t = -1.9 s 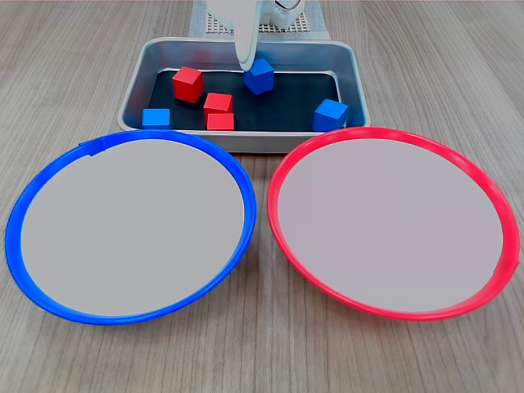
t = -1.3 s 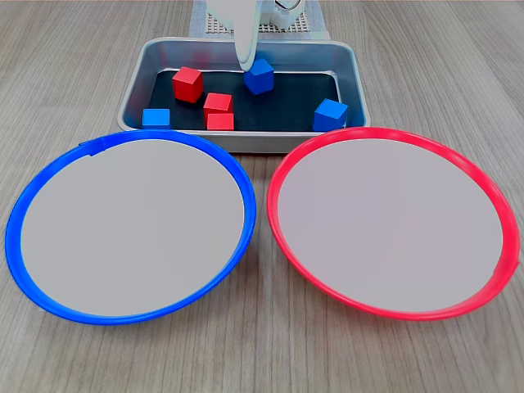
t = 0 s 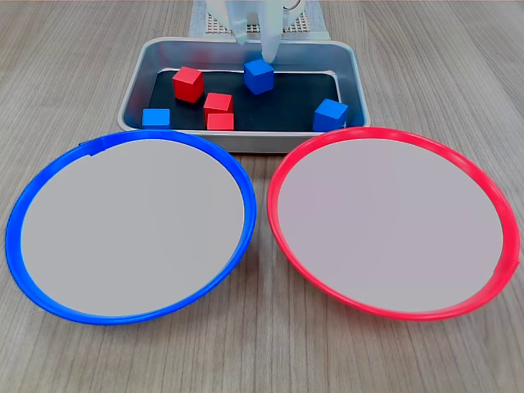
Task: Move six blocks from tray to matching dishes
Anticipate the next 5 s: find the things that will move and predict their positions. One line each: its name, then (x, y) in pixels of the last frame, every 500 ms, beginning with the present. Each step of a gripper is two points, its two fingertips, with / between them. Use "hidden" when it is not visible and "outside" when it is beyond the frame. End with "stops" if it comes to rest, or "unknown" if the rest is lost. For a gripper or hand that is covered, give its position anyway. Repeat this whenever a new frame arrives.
blue cube: (259, 76) (258, 76) (237, 55) (178, 174) (120, 264) (120, 264) (120, 264) (120, 264) (120, 264) (120, 266) (120, 269)
blue cube: (330, 117) (330, 117) (330, 117) (330, 117) (330, 117) (330, 117) (331, 113) (333, 107) (238, 144) (154, 197) (128, 228)
white robot gripper: (269, 61)/(242, 43) (272, 79)/(244, 62) (246, 65)/(232, 45) (179, 189)/(182, 166) (237, 107)/(234, 100) (299, 113)/(297, 102) (322, 118)/(326, 101) (321, 123)/(332, 100) (222, 161)/(239, 133) (171, 149)/(182, 130) (222, 112)/(195, 101)

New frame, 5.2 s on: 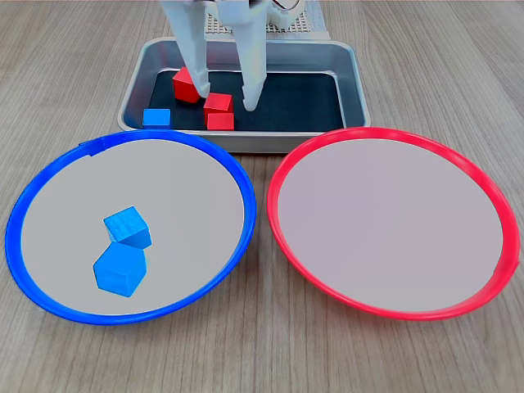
red cube: (220, 128) (220, 128) (242, 100) (329, 100) (405, 185) (393, 239) (391, 250) stops
red cube: (218, 111) (218, 111) (218, 111) (218, 111) (218, 111) (218, 111) (218, 111) (221, 104) (270, 81) (352, 157) (356, 208)
white robot gripper: (250, 110)/(205, 97) (246, 125)/(198, 119) (265, 110)/(221, 105) (349, 120)/(308, 102) (382, 157)/(348, 130) (253, 77)/(248, 67) (211, 96)/(220, 70) (211, 120)/(223, 87) (273, 92)/(269, 71) (376, 128)/(353, 107) (336, 138)/(318, 113)

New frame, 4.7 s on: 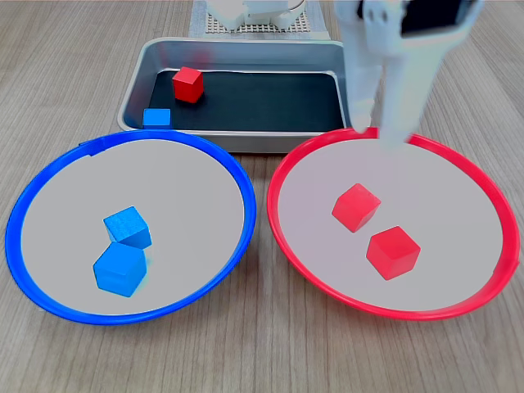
blue cube: (156, 124) (156, 124) (156, 124) (156, 124) (156, 124) (156, 124) (156, 124) (156, 124) (156, 124) (161, 121) (155, 78)
red cube: (393, 253) (393, 253) (393, 253) (393, 253) (393, 253) (385, 254) stops
red cube: (187, 84) (187, 84) (187, 84) (252, 101) (359, 128) (398, 201) (407, 235) stops
white robot gripper: (390, 153)/(360, 131) (301, 129)/(289, 101) (212, 104)/(218, 72) (249, 113)/(251, 81) (370, 144)/(352, 115) (357, 120)/(342, 108) (296, 111)/(288, 101) (225, 120)/(224, 102) (155, 129)/(161, 102) (167, 133)/(163, 107) (155, 94)/(156, 69)

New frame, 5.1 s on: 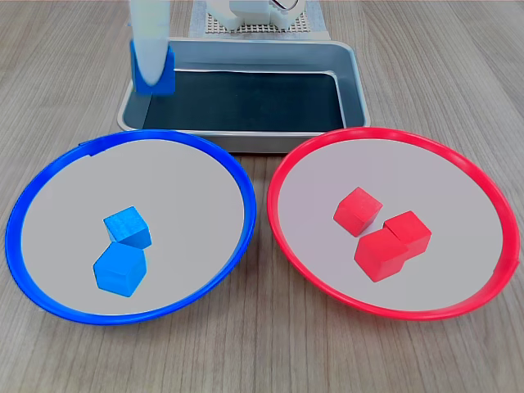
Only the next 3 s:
blue cube: (153, 68) (182, 261) (164, 241) stops
white robot gripper: (151, 84)/(154, 59) (170, 218)/(144, 175) (149, 57)/(140, 46) (257, 65)/(255, 57) (258, 68)/(256, 61) (253, 70)/(251, 62) (253, 70)/(251, 62)

